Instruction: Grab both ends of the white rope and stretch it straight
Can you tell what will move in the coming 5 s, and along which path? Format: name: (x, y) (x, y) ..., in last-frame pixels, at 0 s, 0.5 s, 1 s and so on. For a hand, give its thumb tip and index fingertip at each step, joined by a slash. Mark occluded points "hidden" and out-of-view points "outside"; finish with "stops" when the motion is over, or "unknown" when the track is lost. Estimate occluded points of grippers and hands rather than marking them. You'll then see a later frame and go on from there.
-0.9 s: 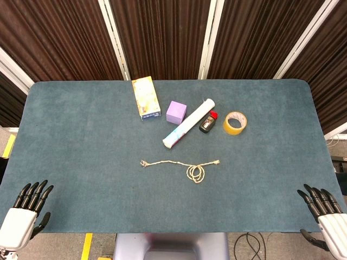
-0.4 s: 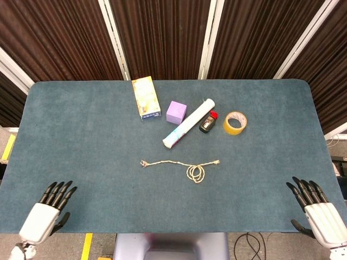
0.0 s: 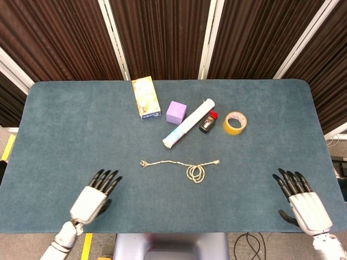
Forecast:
left robot hand: (110, 200)/(121, 177) (130, 185)/(138, 170) (139, 169)/(145, 156) (143, 168)/(147, 158) (144, 166)/(147, 159) (144, 166)/(147, 159) (143, 167)/(146, 160) (139, 167)/(142, 160) (137, 166)/(139, 159) stops
right robot hand: (279, 211)/(273, 175) (272, 205)/(265, 170) (272, 200)/(265, 167) (273, 200)/(265, 167) (273, 200)/(266, 167) (272, 200)/(264, 167) (256, 189)/(248, 164) (233, 172)/(228, 158) (219, 166)/(215, 157) (215, 164)/(212, 157) (214, 163)/(211, 156)

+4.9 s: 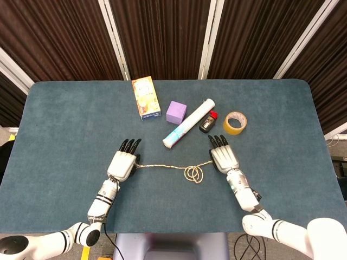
left robot hand: (136, 166)/(139, 159) (136, 165)/(138, 159) (135, 165)/(138, 159) (127, 164)/(129, 158) (112, 163)/(115, 158) (94, 165)/(96, 159) (87, 166)/(88, 160) (85, 166)/(86, 160) (84, 167)/(87, 160) (81, 168)/(85, 150) (65, 175)/(66, 149)
right robot hand: (214, 163)/(211, 157) (214, 162)/(212, 156) (215, 161)/(213, 155) (230, 156)/(227, 150) (251, 154)/(249, 148) (276, 158)/(274, 151) (287, 161)/(286, 154) (289, 164)/(289, 158) (288, 168)/(287, 161) (290, 170)/(287, 153) (299, 178)/(297, 151)

